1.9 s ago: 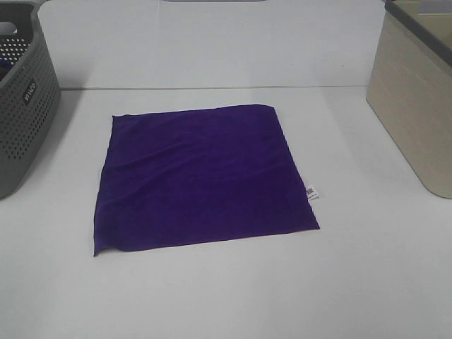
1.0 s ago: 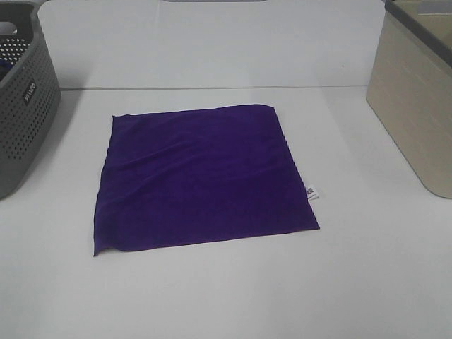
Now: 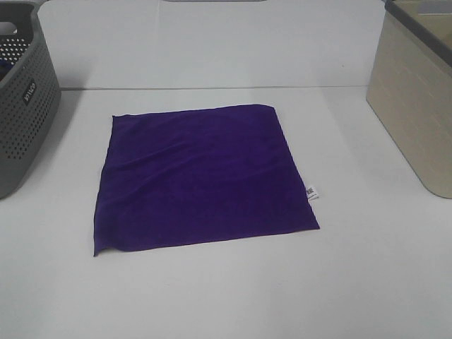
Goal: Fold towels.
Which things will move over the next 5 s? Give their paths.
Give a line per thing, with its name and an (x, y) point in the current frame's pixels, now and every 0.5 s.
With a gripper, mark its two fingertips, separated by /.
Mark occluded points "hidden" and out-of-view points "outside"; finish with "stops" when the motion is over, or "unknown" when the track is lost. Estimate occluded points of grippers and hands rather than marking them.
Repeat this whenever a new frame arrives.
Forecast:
left gripper: outside outside outside outside outside outside (69, 226)/(8, 233) (85, 225)/(29, 235) (101, 224)/(51, 236) (118, 223)/(74, 239) (153, 238)/(124, 247)
right gripper: outside outside outside outside outside (389, 151)/(444, 154) (316, 174)/(360, 181) (305, 182)/(348, 189) (294, 191)/(336, 197) (282, 199)/(322, 204) (246, 204)/(280, 203)

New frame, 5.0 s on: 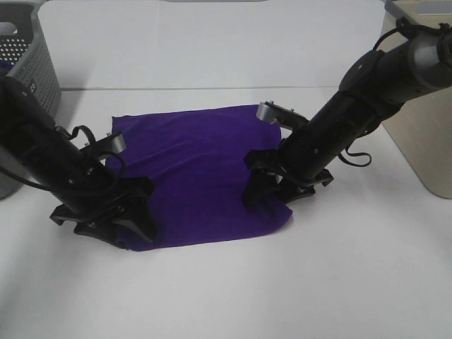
purple towel: (199, 177) (201, 179) (201, 159) (200, 138) (201, 137) (202, 137) (203, 136) (203, 136) (201, 137) (196, 138) (188, 138)
left gripper: (153, 238)/(124, 247) (134, 236)/(122, 241) (136, 181)/(131, 184) (147, 125)/(138, 126) (152, 121)/(131, 120) (158, 117)/(124, 113) (149, 115)/(106, 111) (129, 126)/(89, 136) (134, 131)/(103, 148) (133, 139)/(116, 148) (129, 138)/(124, 140)
right gripper: (246, 204)/(280, 203) (263, 217)/(275, 218) (263, 165)/(268, 167) (258, 110)/(266, 110) (257, 111)/(275, 108) (255, 113)/(284, 106) (260, 104)/(298, 94) (271, 97)/(312, 88) (271, 97)/(312, 88) (271, 94)/(313, 86) (272, 86)/(315, 78)

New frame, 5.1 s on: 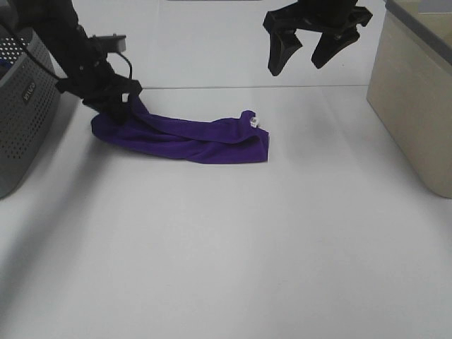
purple towel: (181, 136) (211, 139) (222, 135) (222, 132) (222, 131) (222, 132) stops
left gripper: (124, 121)/(119, 123) (198, 130)/(193, 132) (252, 119)/(247, 122) (278, 84)/(249, 90) (254, 49)/(222, 55) (245, 91)/(215, 95) (271, 117)/(260, 119) (254, 70)/(249, 72) (161, 54)/(128, 54) outside outside
right gripper: (274, 75)/(317, 68) (285, 27)/(332, 21) outside outside outside (279, 14)/(329, 15) (278, 13)/(328, 15) (284, 5)/(334, 5) outside outside outside

